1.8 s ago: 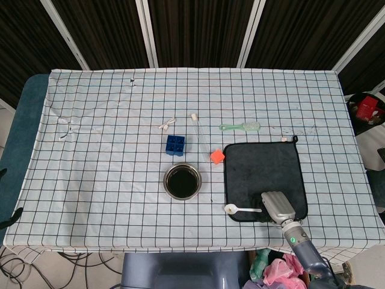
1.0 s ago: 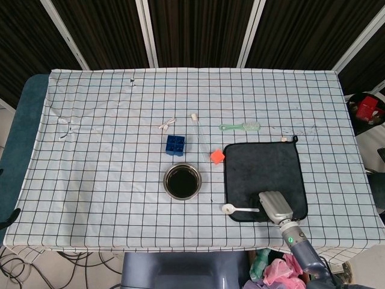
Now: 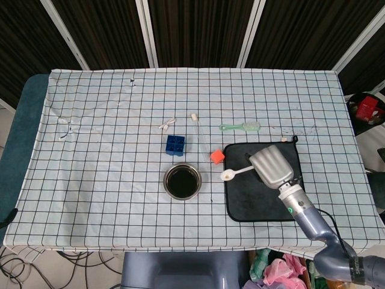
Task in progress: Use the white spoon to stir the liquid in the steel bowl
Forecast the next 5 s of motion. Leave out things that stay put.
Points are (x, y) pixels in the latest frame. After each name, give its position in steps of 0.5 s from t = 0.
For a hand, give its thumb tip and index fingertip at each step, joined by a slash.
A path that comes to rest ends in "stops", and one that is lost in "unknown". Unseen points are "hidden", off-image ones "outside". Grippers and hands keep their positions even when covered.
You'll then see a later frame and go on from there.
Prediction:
white plastic spoon: (239, 171) (214, 166) (191, 167) (189, 172) (188, 176) (189, 178) (188, 174) (191, 171) (195, 174) (194, 180) (186, 182)
right robot hand: (255, 171)/(250, 163) (226, 166)/(220, 161) (200, 167)/(193, 163) (196, 173)/(189, 169) (194, 177)/(187, 173) (196, 178)/(188, 175) (194, 174)/(187, 171) (197, 171)/(190, 167) (202, 175)/(194, 170) (200, 181)/(192, 177) (192, 182)/(184, 180)
left robot hand: (16, 209)/(0, 170) (10, 206)/(0, 169) (6, 204)/(0, 167) stops

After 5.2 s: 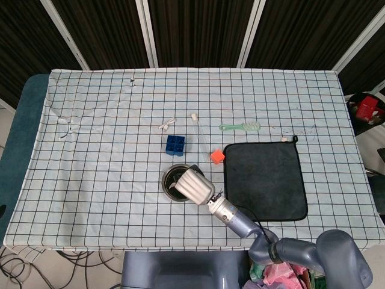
white plastic spoon: (182, 182) (182, 175) (186, 171) (191, 175) (189, 183) (183, 183) (180, 179) (185, 172) (190, 178) (188, 188) (181, 184)
right robot hand: (188, 182)/(180, 179) (188, 175)/(181, 172) (193, 171)/(186, 168) (197, 175)/(190, 171) (195, 183)/(188, 179) (190, 183)/(182, 179) (186, 179)/(179, 175) (191, 172)/(184, 169) (196, 178)/(189, 175) (194, 188)/(186, 185) (187, 184)/(179, 181)

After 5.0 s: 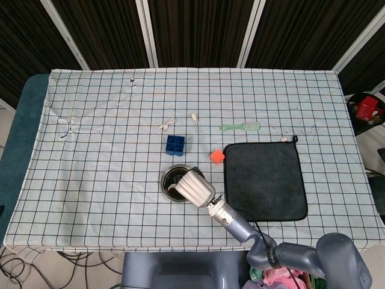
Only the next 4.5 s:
white plastic spoon: (181, 184) (183, 173) (188, 177) (193, 185) (186, 188) (179, 184) (184, 178) (186, 181) stops
right robot hand: (187, 184)/(179, 181) (189, 173)/(183, 170) (195, 178)/(188, 174) (200, 185)/(193, 182) (194, 188)/(186, 184) (187, 184)/(180, 179) (191, 178)/(185, 173) (194, 178)/(179, 162) (212, 170)/(199, 138) (298, 172)/(298, 132)
left robot hand: (4, 206)/(0, 170) (3, 205)/(0, 169) (3, 205)/(0, 169) (3, 205)/(0, 169) (3, 205)/(0, 169) (3, 205)/(0, 169) (3, 205)/(0, 169) (3, 205)/(0, 169) (5, 204)/(0, 168) (17, 205)/(0, 168)

